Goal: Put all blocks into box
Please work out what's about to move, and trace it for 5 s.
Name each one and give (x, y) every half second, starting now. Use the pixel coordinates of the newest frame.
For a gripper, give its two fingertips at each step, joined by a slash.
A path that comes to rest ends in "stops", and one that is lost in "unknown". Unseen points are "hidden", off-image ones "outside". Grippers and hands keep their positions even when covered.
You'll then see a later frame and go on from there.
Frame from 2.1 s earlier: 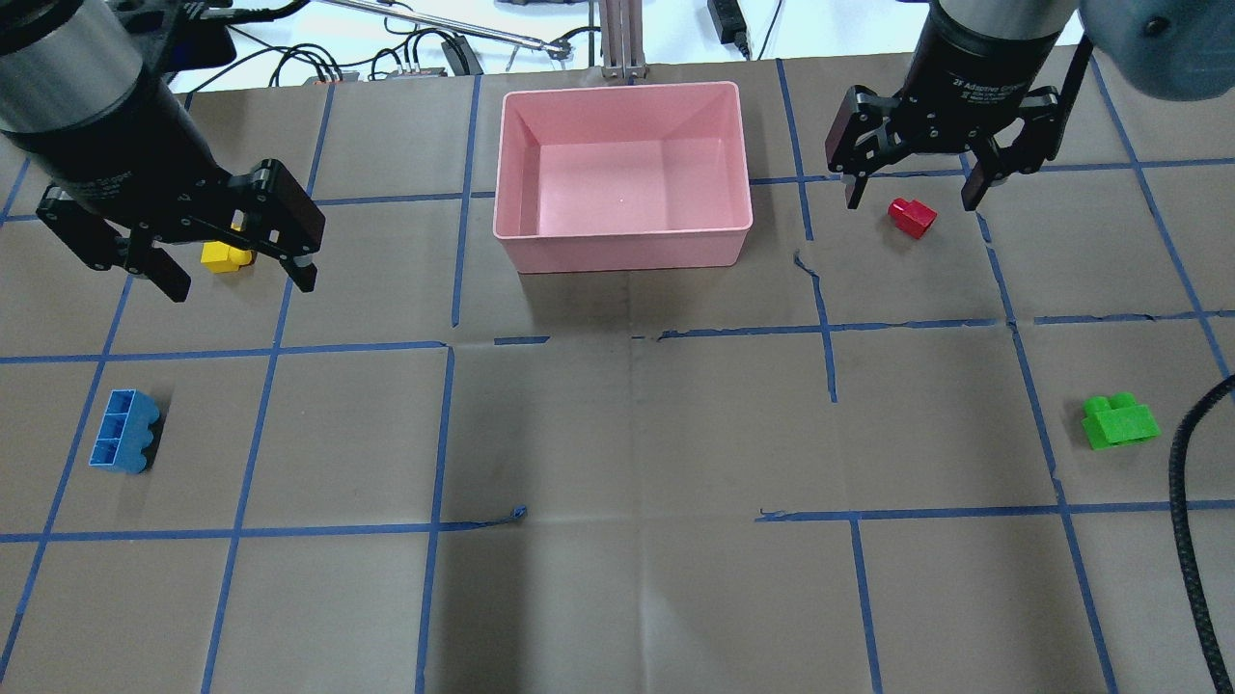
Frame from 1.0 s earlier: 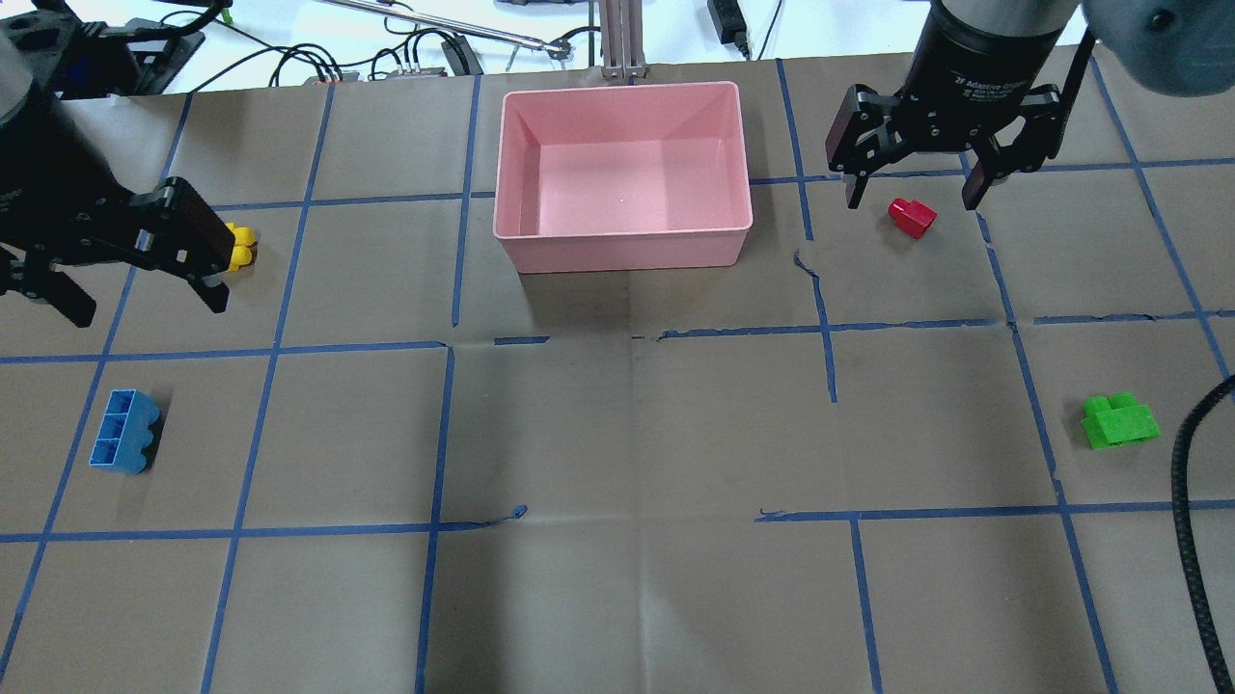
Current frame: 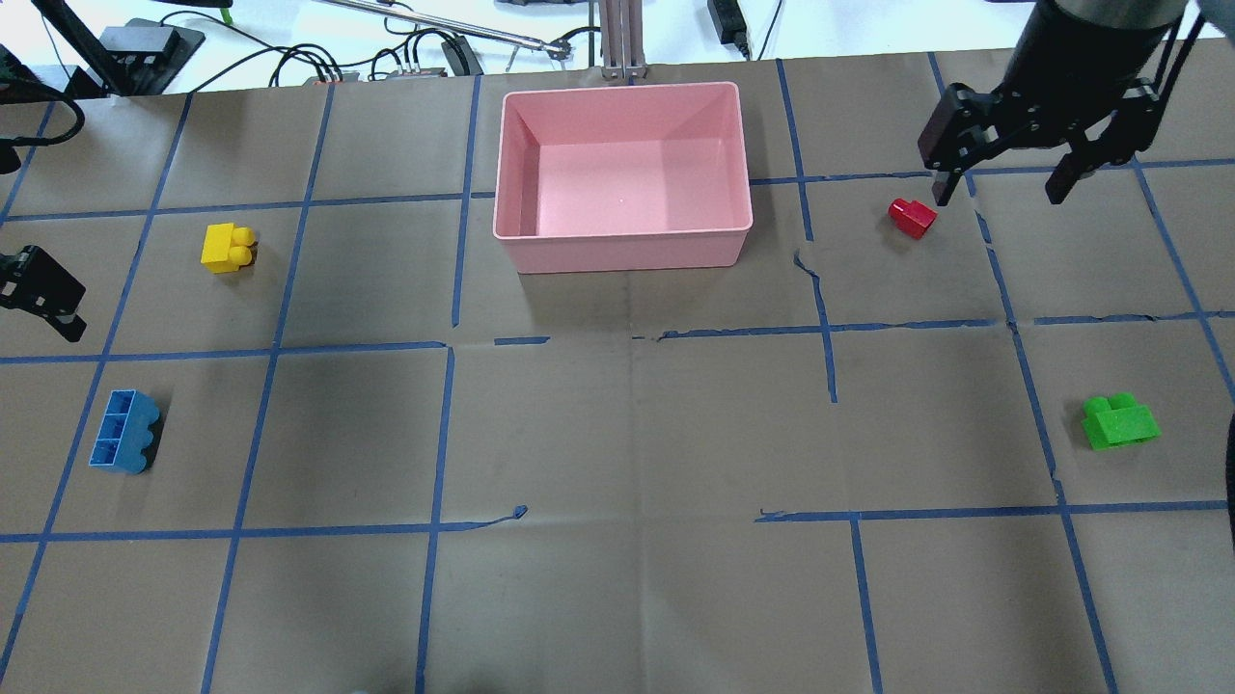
blue block: (125, 430) (125, 430) (125, 430) (126, 431) (130, 426) (145, 370) (222, 281) (359, 164) (497, 153) (561, 176) (578, 179)
green block: (1119, 420) (1119, 420) (1119, 420) (1119, 420) (1119, 420) (1119, 420) (1120, 420) (1122, 419) (1141, 365) (1148, 285) (957, 177)
robot's left gripper: outside/(77, 335) (20, 357)/(97, 357) (78, 415)/(145, 416) (102, 425)/(163, 426) (120, 423)/(147, 424) (151, 348)/(175, 353) (246, 204)/(270, 212) (399, 142)/(425, 145) (519, 130)/(545, 130) (506, 135)/(567, 135) (347, 156)/(415, 163)
robot's right gripper: (942, 199)/(1047, 197) (1137, 224)/(1233, 212) (1175, 306)/outside (1122, 373)/(1197, 362) (1091, 398)/(1160, 391) (1076, 417)/(1144, 409) (1082, 423)/(1144, 415) (1091, 418)/(1141, 412) (1113, 352)/(1165, 345) (1084, 241)/(1141, 237) (924, 172)/(983, 172)

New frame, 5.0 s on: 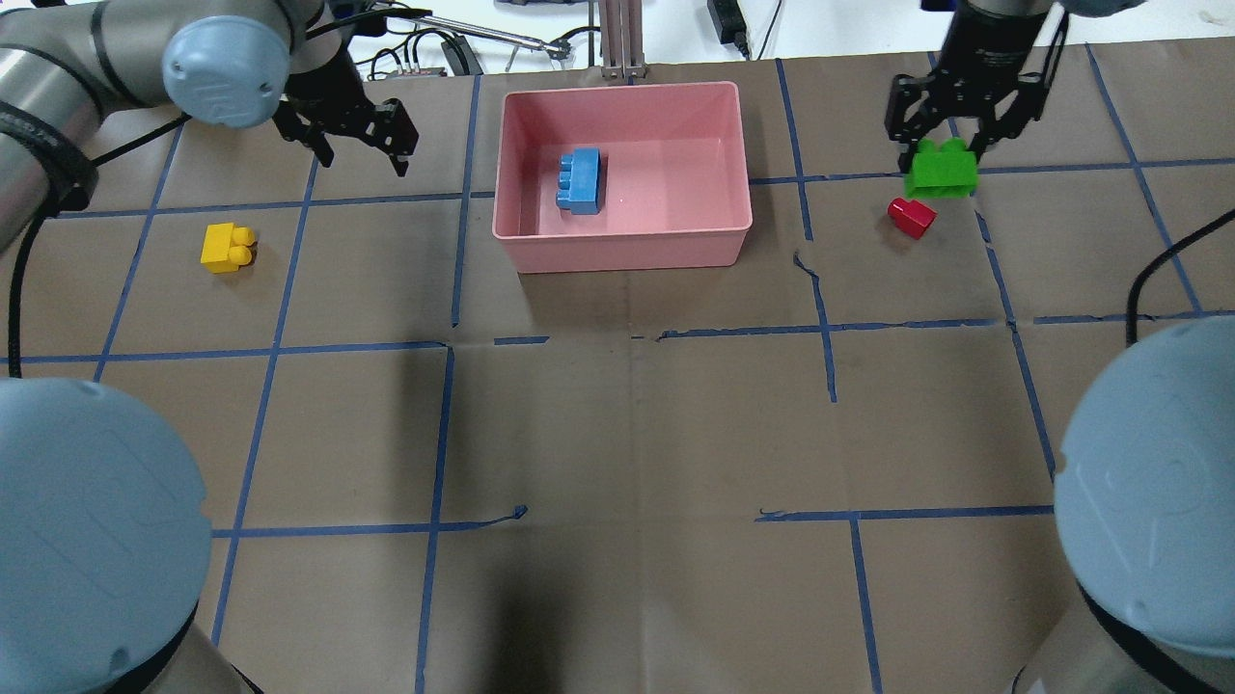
green block: (940, 168) (735, 147) (691, 167) (697, 199) stops
yellow block: (228, 247) (228, 247) (228, 247) (228, 247) (226, 247) (221, 246) (219, 240) (239, 213) (337, 188) (466, 166) (562, 157)
red block: (911, 216) (911, 216) (911, 216) (911, 216) (911, 216) (911, 216) (911, 216) (911, 216) (917, 210) (926, 202) (914, 190)
robot's left gripper: (334, 160)/(402, 167) (210, 206)/(276, 208) (185, 236)/(246, 235) (189, 242)/(249, 241) (196, 247)/(251, 246) (212, 256)/(250, 255) (209, 249)/(248, 248) (239, 205)/(281, 206) (370, 159)/(415, 160) (509, 149)/(554, 138) (538, 161)/(596, 146)
robot's right gripper: (903, 169)/(961, 169) (706, 146)/(758, 149) (651, 155)/(707, 161) (666, 126)/(738, 132) (776, 97)/(849, 92) (865, 119)/(920, 97) (890, 159)/(935, 134) (883, 204)/(927, 179) (885, 217)/(920, 197) (899, 210)/(915, 201) (915, 170)/(931, 161)

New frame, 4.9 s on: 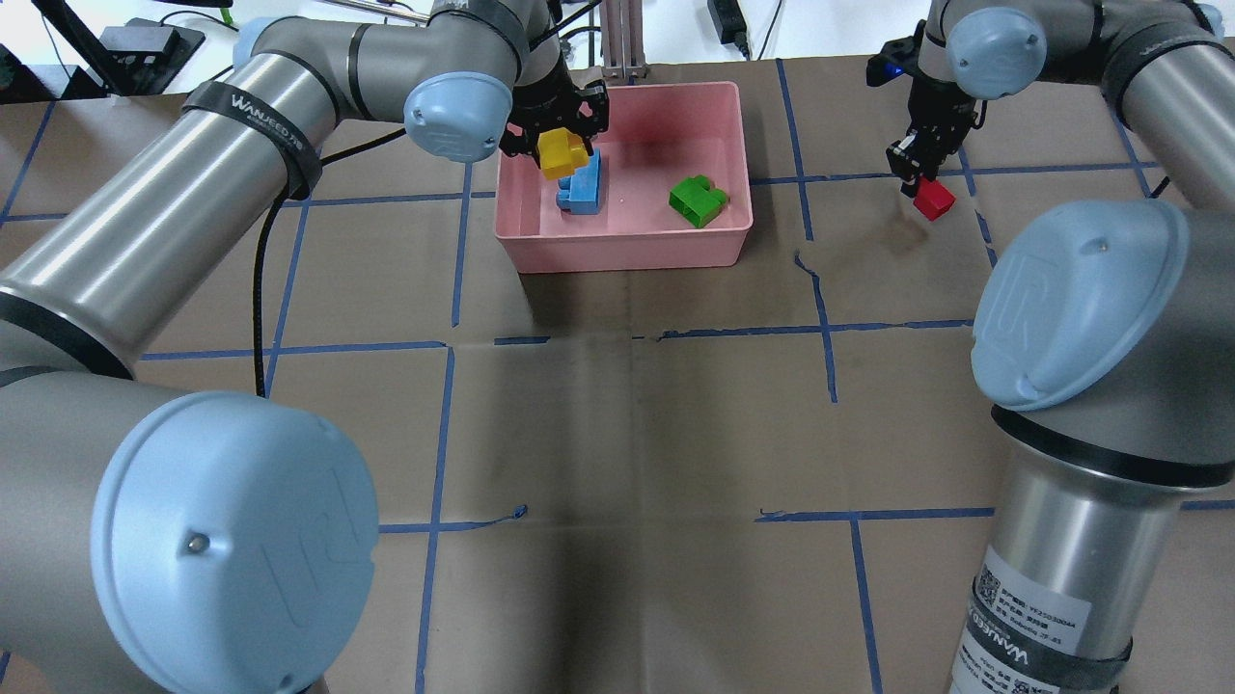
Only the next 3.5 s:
yellow block: (562, 150) (562, 177) (563, 203) (563, 230) stops
red block: (932, 197) (863, 171) (794, 146) (725, 121) (667, 173) (617, 229) stops
robot's left gripper: (542, 159)/(588, 146) (517, 171)/(587, 155) (416, 193)/(499, 183) (321, 200)/(418, 196) (300, 176)/(402, 175) (287, 187)/(390, 187) (277, 186)/(382, 187) (273, 187)/(379, 188)
robot's right gripper: (911, 187)/(926, 178) (911, 122)/(930, 115) (827, 93)/(849, 90) (691, 113)/(713, 116) (638, 132)/(690, 141) (666, 130)/(738, 138) (772, 152)/(861, 149) (828, 232)/(929, 230)

